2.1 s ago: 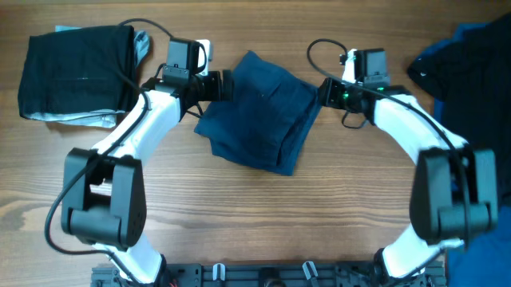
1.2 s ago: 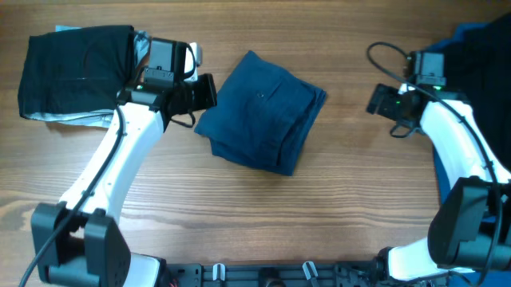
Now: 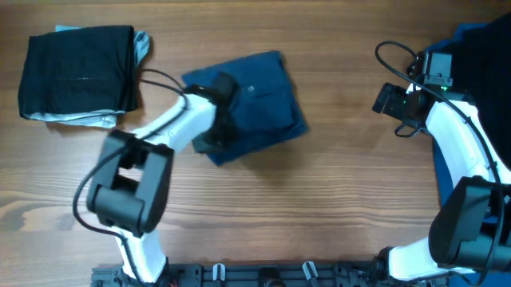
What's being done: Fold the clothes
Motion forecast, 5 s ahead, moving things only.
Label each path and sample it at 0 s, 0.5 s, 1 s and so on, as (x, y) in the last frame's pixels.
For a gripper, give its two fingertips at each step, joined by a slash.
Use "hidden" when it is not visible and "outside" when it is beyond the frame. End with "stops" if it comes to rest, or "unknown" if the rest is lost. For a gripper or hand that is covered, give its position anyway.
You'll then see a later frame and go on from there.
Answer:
folded navy blue shorts: (246, 106) (212, 100) (212, 100) (212, 100) (215, 101) (222, 104) (188, 91) (124, 67) (85, 56) (83, 63) (81, 70)
robot's left gripper: (218, 149)/(220, 148) (163, 96)/(188, 80) (191, 145)/(217, 120) (185, 140)/(206, 111) (184, 141)/(204, 113) (195, 129)/(196, 129) (184, 82)/(185, 82) (131, 30)/(132, 29) (52, 43)/(53, 42) (73, 89)/(79, 80) (58, 117)/(70, 86)

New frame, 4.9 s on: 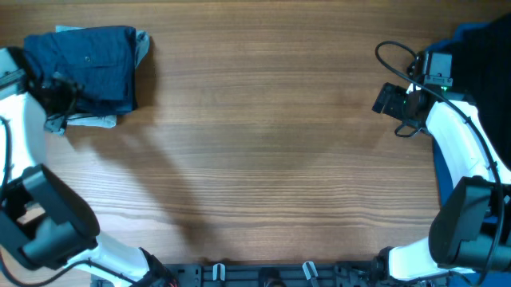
robot's left gripper: (68, 119)/(81, 91) outside/(13, 59) (25, 98)/(35, 77) (26, 77)/(26, 77) (4, 78)/(29, 50) (65, 96)/(68, 91) (31, 58)/(34, 54) (34, 102)/(35, 98) (71, 69)/(71, 69) (158, 60)/(160, 58) (166, 50)/(196, 31)

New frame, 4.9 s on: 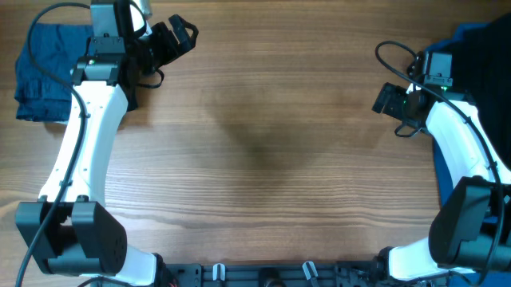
robot's left gripper: (166, 50)/(196, 31) (166, 50)/(196, 31) (167, 50)/(196, 31) (167, 50)/(196, 31) (167, 50)/(196, 31) (166, 50)/(196, 31) (167, 50)/(196, 31) (166, 50)/(196, 31) (166, 44)/(198, 26) (133, 118)/(173, 117) (124, 148)/(158, 138)
robot's right gripper: (381, 103)/(416, 119) (381, 103)/(417, 119) (386, 75)/(433, 86) (446, 178)/(503, 178) (418, 162)/(460, 162) (375, 139)/(415, 140) (363, 145)/(408, 143) stops

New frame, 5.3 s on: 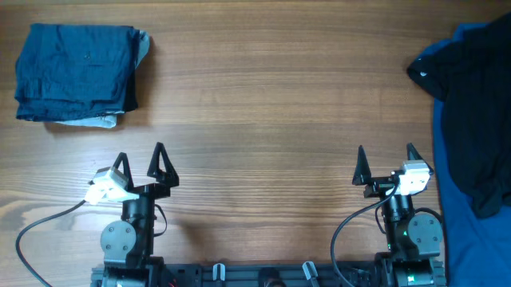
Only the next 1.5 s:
robot's left gripper: (124, 153)/(159, 143) (137, 150)/(181, 154) stops

